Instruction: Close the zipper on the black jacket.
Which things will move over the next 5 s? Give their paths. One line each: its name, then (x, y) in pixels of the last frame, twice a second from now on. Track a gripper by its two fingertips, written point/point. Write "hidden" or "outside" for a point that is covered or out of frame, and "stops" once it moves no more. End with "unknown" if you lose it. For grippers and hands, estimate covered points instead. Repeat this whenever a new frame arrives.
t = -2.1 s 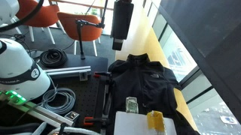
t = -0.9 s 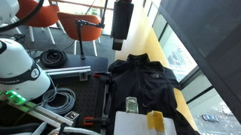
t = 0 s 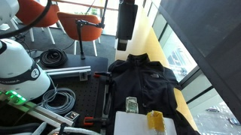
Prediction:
gripper: (122, 50)/(122, 33) (145, 57)/(140, 42) (144, 69)/(142, 54) (146, 84)/(145, 68) (145, 99)/(144, 83) (147, 104)/(144, 88) (145, 105)/(141, 90) (143, 108)/(140, 93) (143, 112)/(140, 97) (145, 113)/(142, 98) (145, 111)/(141, 96)

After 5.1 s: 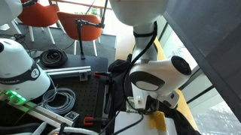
black zipper pull: hidden hidden hidden hidden hidden (146, 93) (145, 88) (144, 83) (143, 78) (142, 74) (141, 70)
gripper: (144, 110)/(141, 96) (145, 107)/(143, 101) (145, 105)/(145, 103) (145, 102)/(144, 100) (143, 95)/(142, 94) (143, 92)/(142, 91) (144, 89)/(143, 88) (145, 85)/(144, 84) (143, 81)/(142, 80) (143, 78)/(142, 77) (142, 73)/(141, 72)

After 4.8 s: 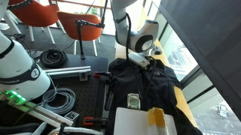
black zipper pull: (142, 71) (140, 67) (139, 64) (138, 62) (138, 60) (137, 58) (137, 57) stops
folded dollar bill: (134, 102) (134, 102) (134, 102) (133, 101) (133, 100) (133, 99) (133, 98) (133, 97) (133, 97) stops
gripper: (142, 74)/(141, 74) (142, 70)/(141, 69) (141, 66)/(140, 66) (140, 63)/(139, 63) (139, 61)/(137, 60) (139, 60)/(138, 59) (139, 59)/(138, 59) (139, 56)/(138, 56) (139, 56)/(138, 56) (138, 54)/(137, 53) (144, 50)/(138, 49)

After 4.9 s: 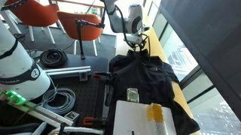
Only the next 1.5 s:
gripper: (141, 51)/(136, 50) (156, 49)/(146, 45) (158, 61)/(150, 53) (149, 69)/(146, 55)

